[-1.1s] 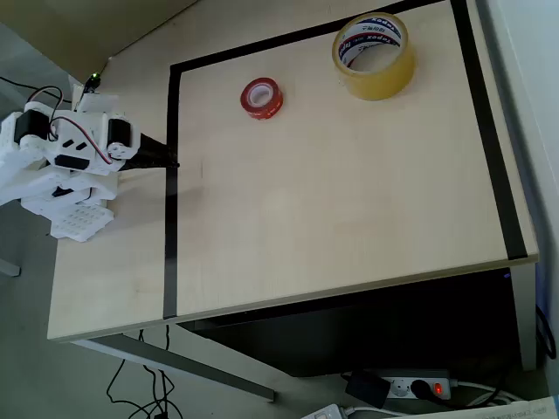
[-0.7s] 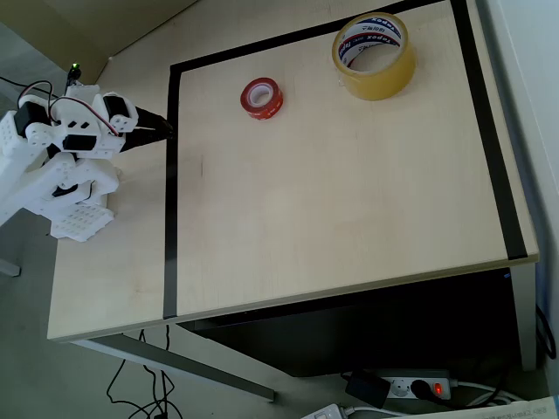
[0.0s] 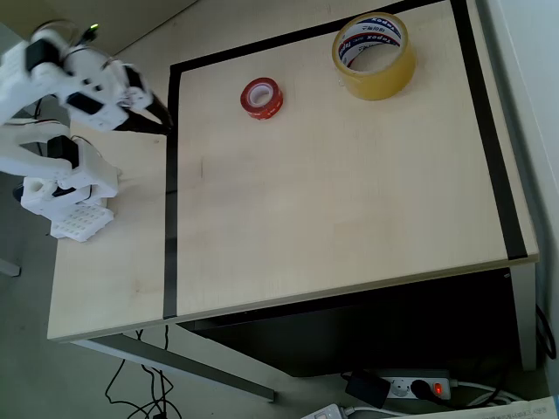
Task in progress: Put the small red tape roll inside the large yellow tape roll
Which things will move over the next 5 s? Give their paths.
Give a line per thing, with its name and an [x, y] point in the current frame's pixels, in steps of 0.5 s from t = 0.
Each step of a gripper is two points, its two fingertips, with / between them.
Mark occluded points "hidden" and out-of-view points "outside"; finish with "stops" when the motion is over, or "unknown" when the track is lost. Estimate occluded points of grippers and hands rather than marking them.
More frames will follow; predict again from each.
small red tape roll: [262, 99] [262, 99] [262, 99] [262, 100] [263, 101] [264, 104] [266, 110] [268, 115] [270, 116] [271, 110] [273, 103]
gripper: [173, 129]/[173, 129] [198, 114]/[220, 90] [212, 116]/[234, 92] [232, 123]/[255, 96] [236, 122]/[260, 93] [235, 134]/[261, 107] [234, 139]/[261, 112] [249, 149]/[276, 123] [228, 151]/[257, 127] [255, 144]/[263, 137] [265, 122]/[271, 116]

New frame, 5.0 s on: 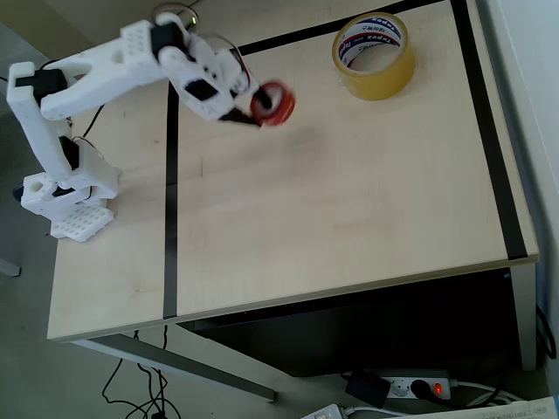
small red tape roll: [273, 103] [276, 35] [314, 40] [321, 38] [332, 30] [354, 42] [368, 64] stops
gripper: [265, 122]/[271, 116] [277, 59]/[282, 51] [312, 62]/[317, 55] [321, 59]/[325, 51] [336, 52]/[340, 44] [352, 57]/[360, 39] [322, 86]/[328, 79] [218, 65]/[218, 65] [149, 101]/[149, 101] [162, 142]/[162, 142] [176, 170]/[176, 170]

